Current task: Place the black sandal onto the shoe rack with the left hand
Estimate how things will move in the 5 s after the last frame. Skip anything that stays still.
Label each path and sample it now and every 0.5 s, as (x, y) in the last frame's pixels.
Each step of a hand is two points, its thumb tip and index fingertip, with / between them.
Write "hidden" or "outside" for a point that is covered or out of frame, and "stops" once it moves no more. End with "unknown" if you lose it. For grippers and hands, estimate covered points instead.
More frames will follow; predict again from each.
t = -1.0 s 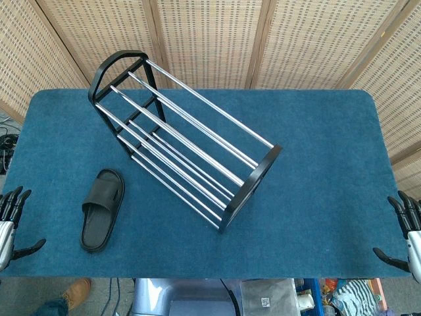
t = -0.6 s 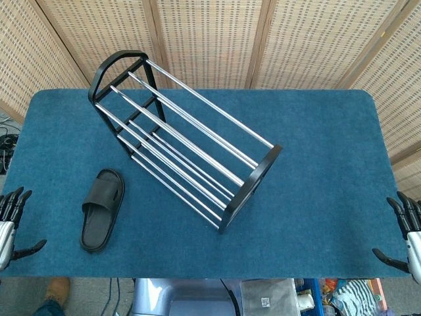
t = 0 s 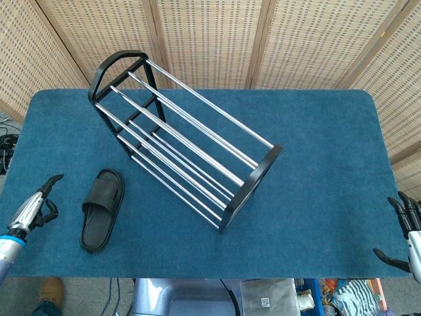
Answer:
black sandal: (103, 210) (103, 210) (113, 219) (122, 227) (122, 227) (122, 227) (122, 226) (122, 222) (101, 215) (75, 212) (90, 182)
left robot hand: (47, 200)/(63, 175) (80, 192)/(96, 171) (112, 207)/(130, 184) (129, 225)/(148, 200) (95, 252)/(99, 205) (98, 251)/(96, 206) (106, 248)/(104, 206) (106, 244)/(105, 211) (86, 240)/(82, 206) (60, 240)/(53, 203) (74, 211)/(67, 173)
right robot hand: (374, 249)/(388, 197) (377, 249)/(393, 197) (380, 248)/(397, 196) (380, 249)/(397, 197) (377, 251)/(393, 199) (378, 252)/(395, 200) (378, 252)/(394, 199) (375, 252)/(390, 200) stops

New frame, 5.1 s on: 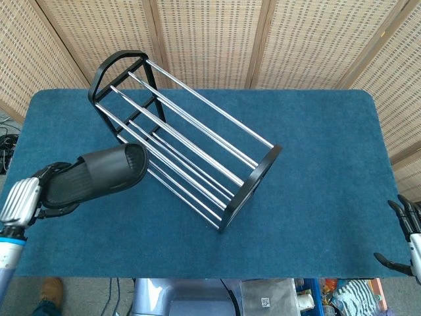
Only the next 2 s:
black sandal: (95, 175) (137, 149) (152, 137) (157, 135) (157, 138)
left robot hand: (79, 203)/(72, 165) (122, 176)/(114, 140) (138, 167)/(127, 129) (144, 164)/(133, 122) (154, 164)/(139, 113)

